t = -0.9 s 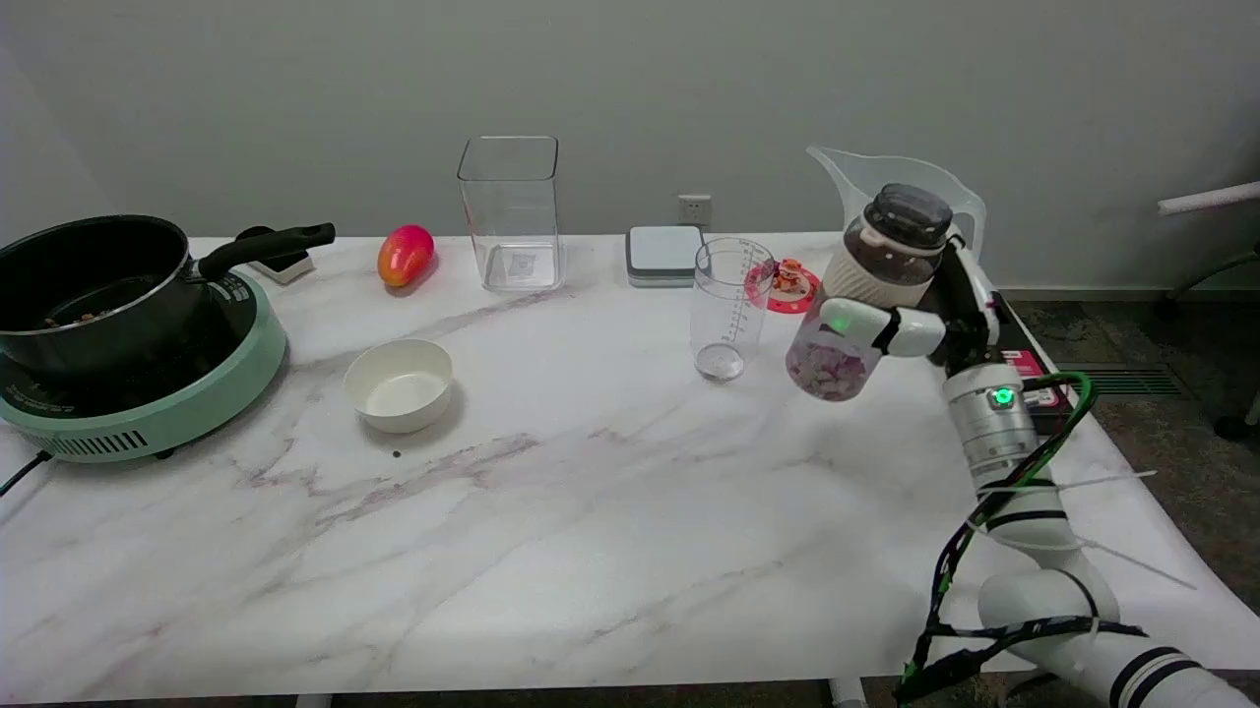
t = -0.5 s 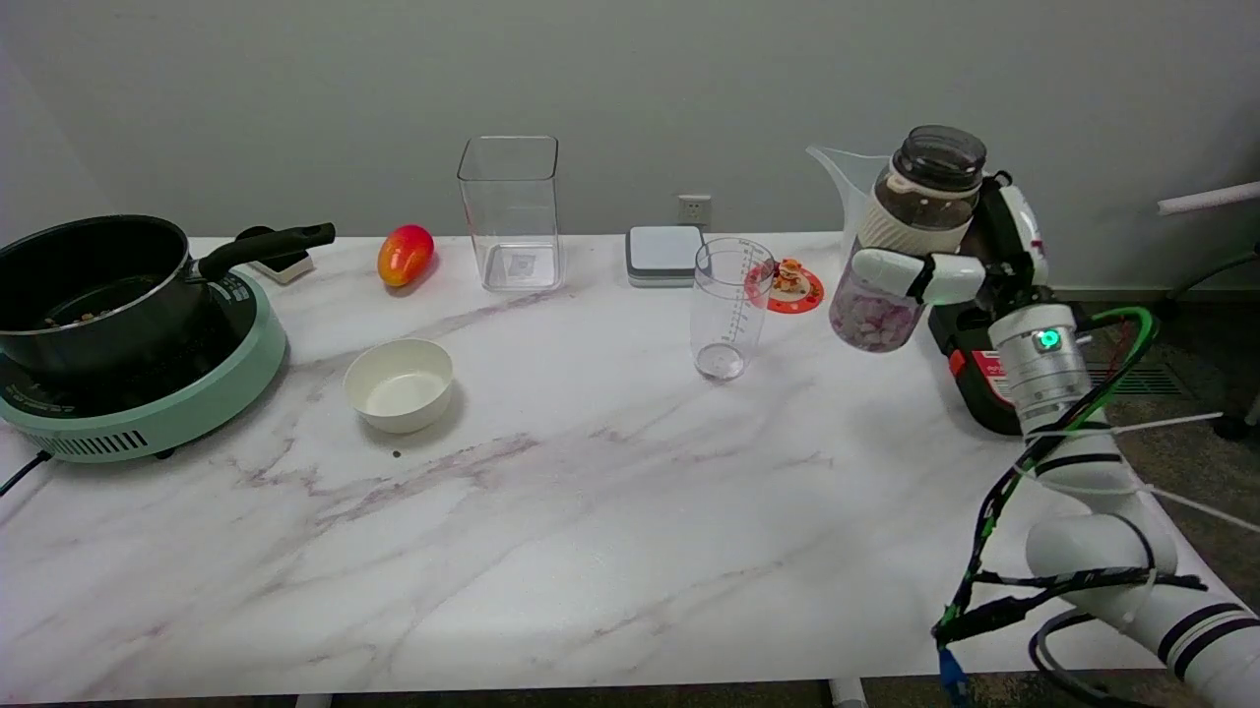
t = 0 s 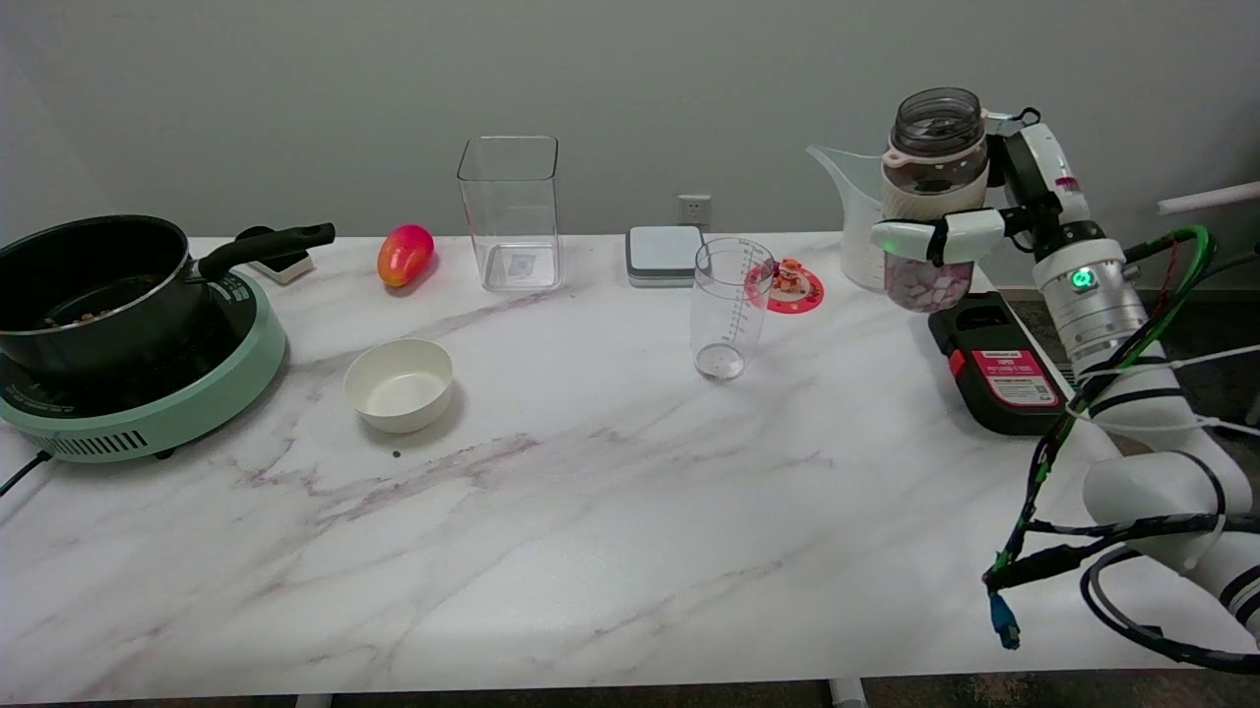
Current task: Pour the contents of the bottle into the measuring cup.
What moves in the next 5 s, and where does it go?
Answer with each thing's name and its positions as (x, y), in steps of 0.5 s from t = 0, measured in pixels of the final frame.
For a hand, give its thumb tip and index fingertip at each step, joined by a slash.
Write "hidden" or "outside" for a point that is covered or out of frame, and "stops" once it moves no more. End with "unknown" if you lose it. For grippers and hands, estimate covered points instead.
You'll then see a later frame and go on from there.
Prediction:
clear bottle with beige sleeve: (933, 201) (904, 187) (876, 189) (864, 200) (854, 205) (843, 210) (842, 212) (849, 211) (850, 209) (844, 206) (838, 203)
pink and white candies: (925, 285) (927, 256) (924, 242) (924, 236) (914, 233) (905, 231) (903, 228) (906, 224) (898, 222) (875, 222) (851, 222)
white robot hand: (874, 234)/(910, 159) (845, 232)/(862, 155) (828, 241)/(830, 167) (827, 257)/(817, 182) (826, 264)/(807, 190) (825, 271)/(797, 198) (832, 272)/(798, 201) (844, 271)/(805, 202) (849, 268)/(807, 202) (844, 266)/(800, 201) (840, 263)/(793, 199)

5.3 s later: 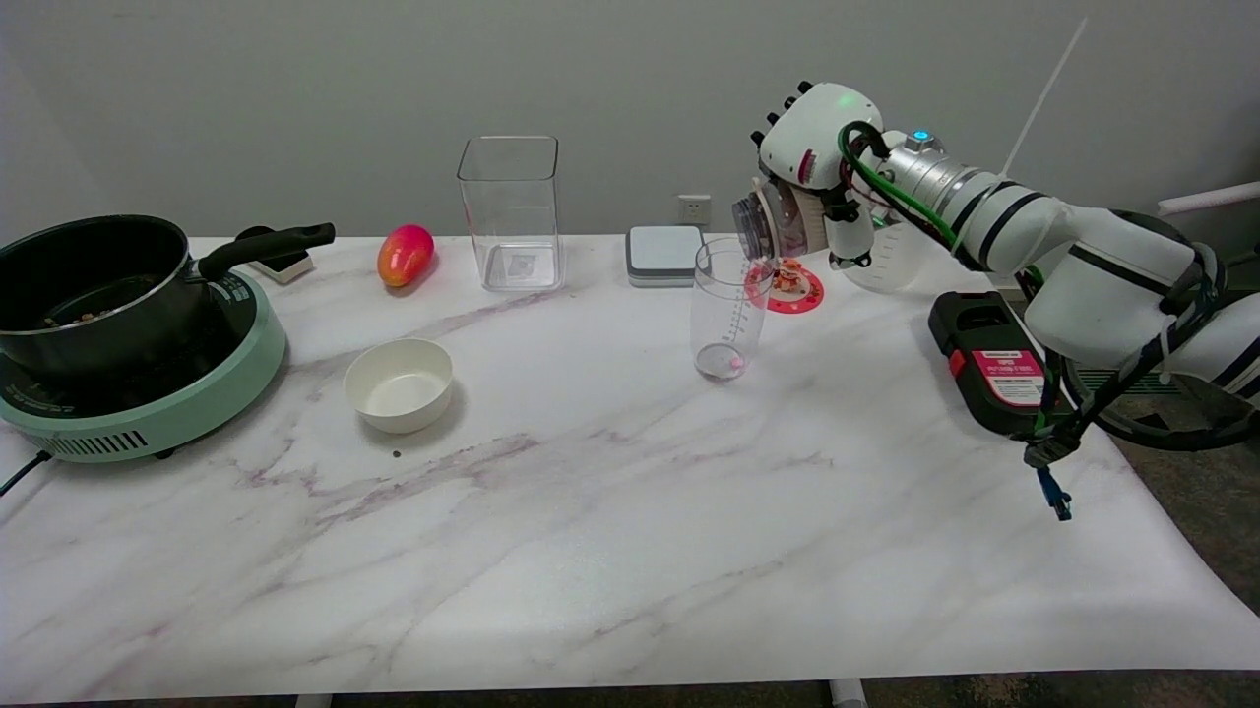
clear bottle with beige sleeve: (835, 201) (843, 193) (850, 187) (849, 180) (844, 176) (843, 172) (847, 168) (847, 167) stops
pink and white candies: (837, 222) (817, 222) (803, 224) (782, 241) (737, 327) (723, 357) stops
white robot hand: (837, 262)/(790, 199) (843, 258)/(793, 195) (850, 254)/(797, 191) (850, 248)/(793, 187) (848, 244)/(787, 183) (847, 242)/(785, 181) (851, 240)/(789, 178) (851, 240)/(788, 178) stops

